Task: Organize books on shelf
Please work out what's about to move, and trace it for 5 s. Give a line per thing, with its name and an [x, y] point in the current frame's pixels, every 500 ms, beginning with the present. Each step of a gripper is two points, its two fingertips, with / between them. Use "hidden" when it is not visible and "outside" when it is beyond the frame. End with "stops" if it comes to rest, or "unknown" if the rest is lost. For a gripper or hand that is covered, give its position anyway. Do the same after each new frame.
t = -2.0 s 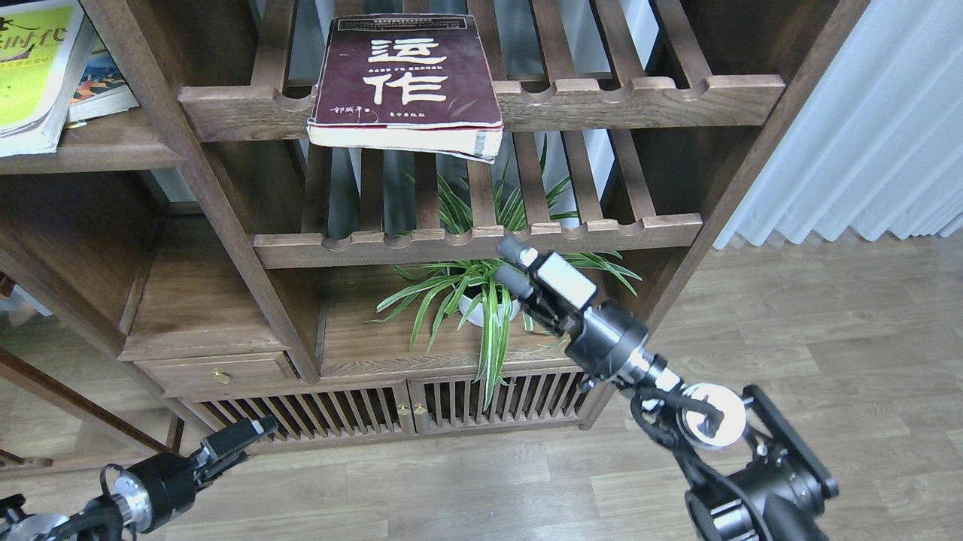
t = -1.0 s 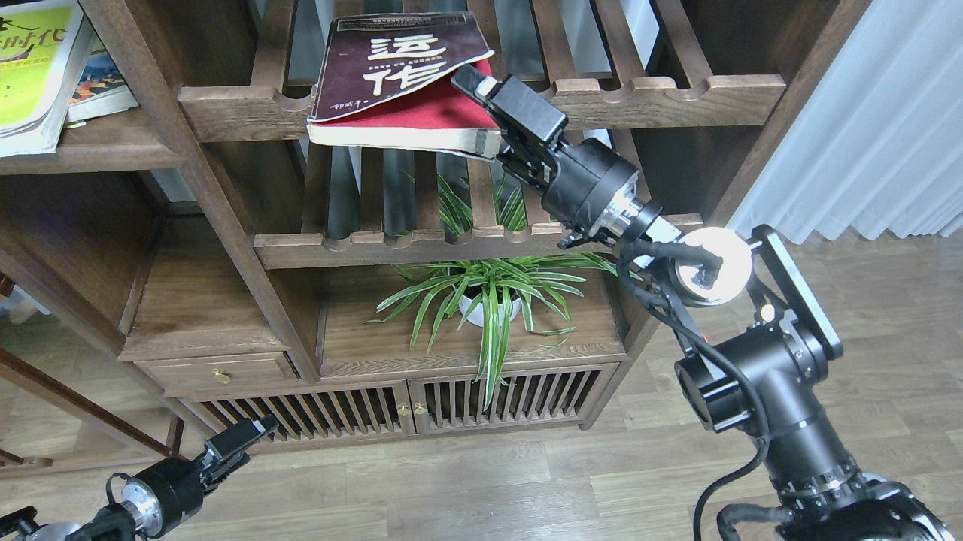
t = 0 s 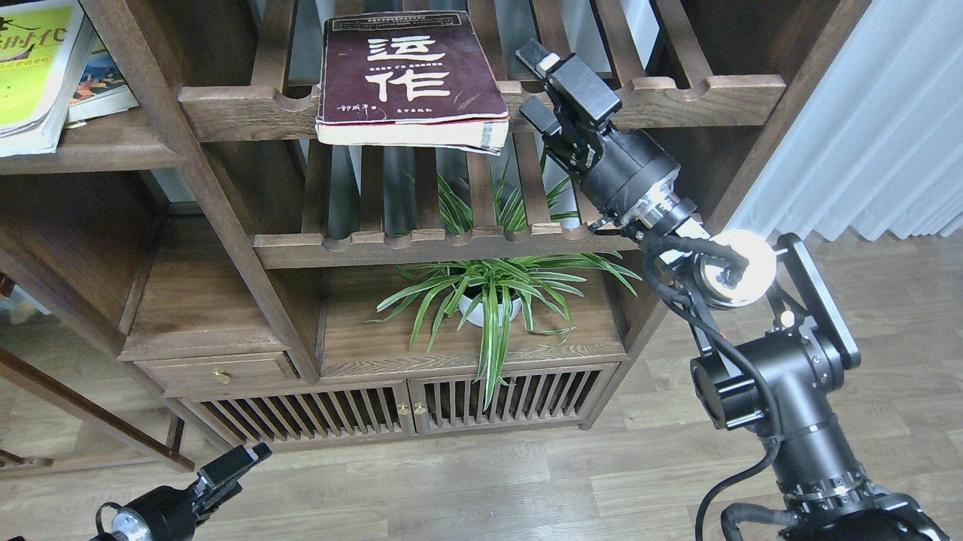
maroon book with white Chinese characters: [412, 80] [412, 80] [397, 79] [383, 78] [379, 74] [376, 122] [373, 174] [373, 216] [384, 232] [387, 259] [404, 263]
robot's left gripper: [247, 446]/[281, 495] [246, 447]/[281, 497] [247, 451]/[281, 501] [245, 452]/[280, 501] [237, 455]/[272, 505] [223, 428]/[263, 473] [260, 370]/[305, 413] [302, 272]/[358, 320] [280, 267]/[341, 311] [300, 240]/[360, 283] [393, 256]/[421, 276]
robot's right gripper: [557, 55]/[493, 108] [516, 65]/[456, 125] [493, 63]/[437, 127] [449, 74]/[410, 127] [434, 87]/[421, 104] [426, 97]/[426, 98] [440, 195]/[439, 196] [422, 258]/[421, 259] [437, 277]/[436, 279] [425, 304]/[423, 306] [422, 306]/[421, 308]

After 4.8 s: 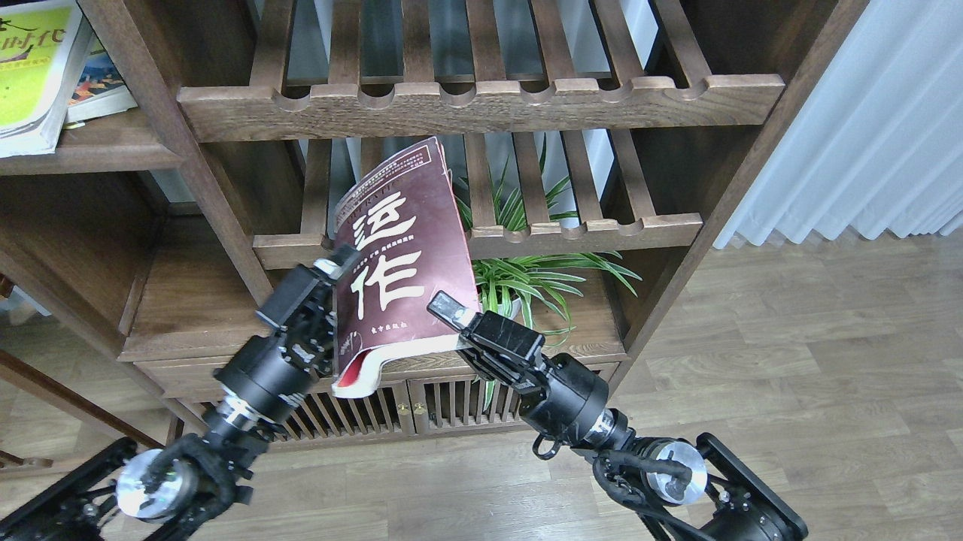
maroon book with white Chinese characters: [403, 267] [399, 259] [372, 271] [312, 274] [169, 255] [73, 146] [15, 41] hidden [7, 42] [2, 18] [5, 37]
robot's left gripper: [368, 249]/[422, 291] [362, 223]/[362, 224] [353, 237]/[353, 237] [278, 264]/[278, 265] [156, 232]/[157, 233] [21, 90]/[21, 90] outside outside outside outside outside
robot's right gripper: [422, 306]/[421, 307] [422, 307]/[420, 309] [446, 311]/[408, 371] [457, 349]/[423, 414] [459, 350]/[426, 414] stops

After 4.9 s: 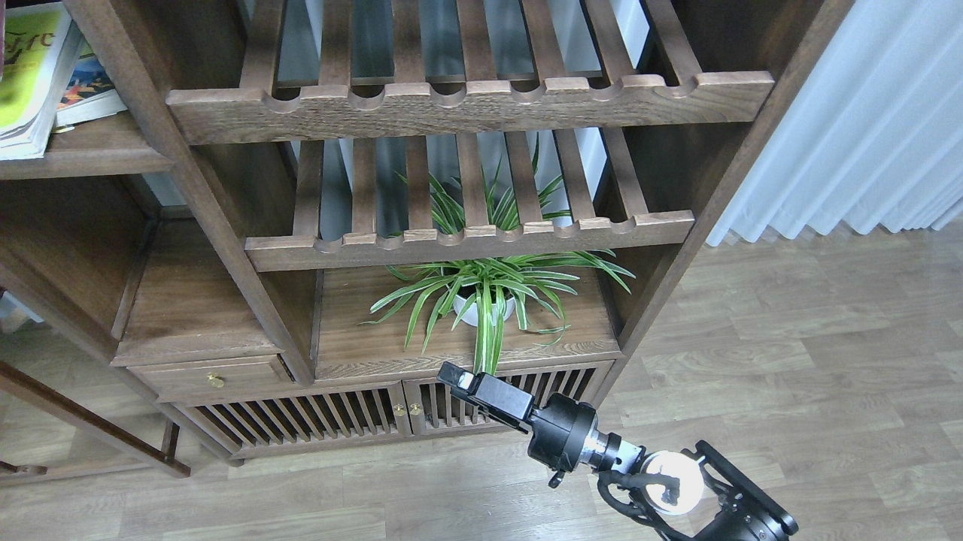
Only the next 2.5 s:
maroon book with white Chinese characters: [2, 36] [18, 43] [36, 45] [48, 41] stops

